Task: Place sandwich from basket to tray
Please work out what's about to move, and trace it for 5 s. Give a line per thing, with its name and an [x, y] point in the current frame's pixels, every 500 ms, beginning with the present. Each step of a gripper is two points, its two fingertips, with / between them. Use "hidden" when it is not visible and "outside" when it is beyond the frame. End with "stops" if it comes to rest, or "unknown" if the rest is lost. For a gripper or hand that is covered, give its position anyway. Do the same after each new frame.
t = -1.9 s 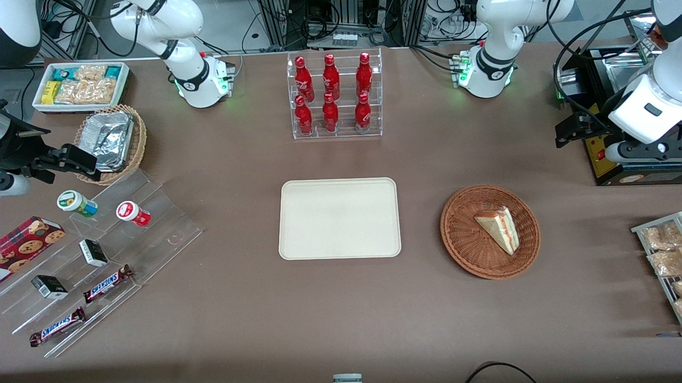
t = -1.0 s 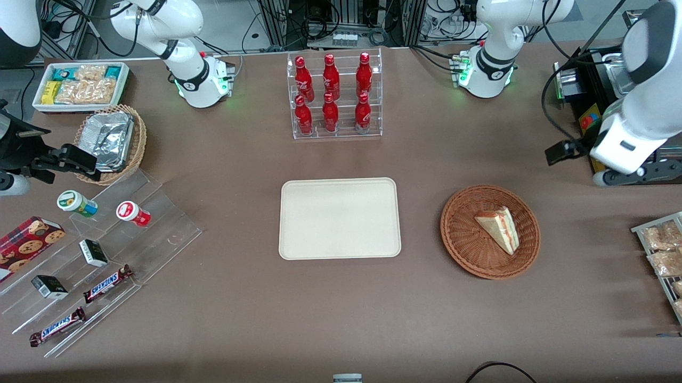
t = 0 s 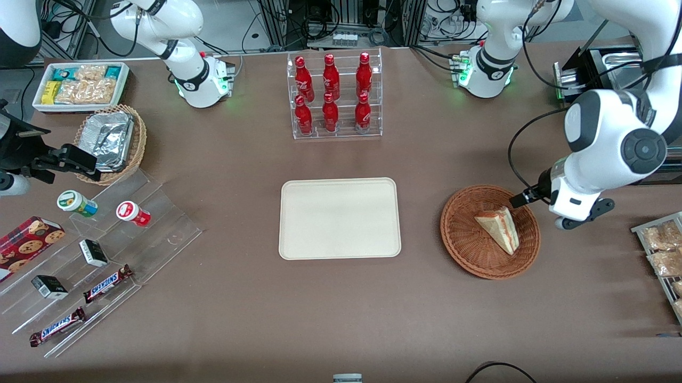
triangular sandwich: [499, 229] [499, 229] [499, 229] [499, 229] [499, 229] [504, 222] [484, 218] [441, 214] [398, 215] [380, 217] [371, 219]
gripper: [514, 202]/[542, 188] [509, 219]/[535, 204] [499, 227]/[522, 210] [491, 228]/[512, 211] [493, 223]/[503, 215] [502, 213]/[507, 210] [489, 204]/[493, 202] [437, 193]/[442, 193] [398, 196]/[402, 196] [372, 195]/[376, 195] [371, 207]/[376, 207]

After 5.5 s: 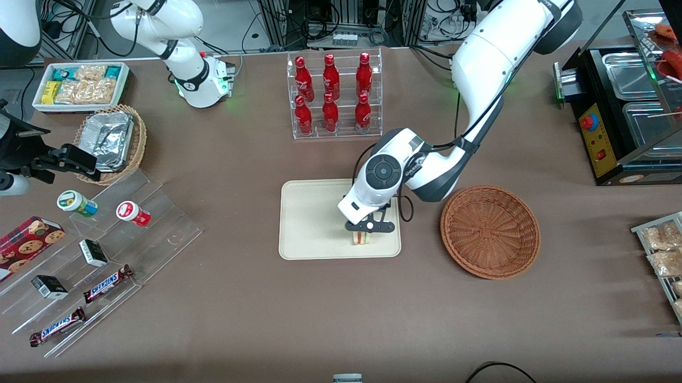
gripper: [362, 209]/[366, 209] [362, 210]/[366, 210] [362, 213]/[368, 213] [352, 213]/[377, 213] [351, 221]/[381, 218] [361, 218]/[392, 214] [386, 224]/[419, 216] [405, 224]/[438, 213] [436, 229]/[469, 214] [480, 221]/[512, 202] [523, 185]/[565, 178]

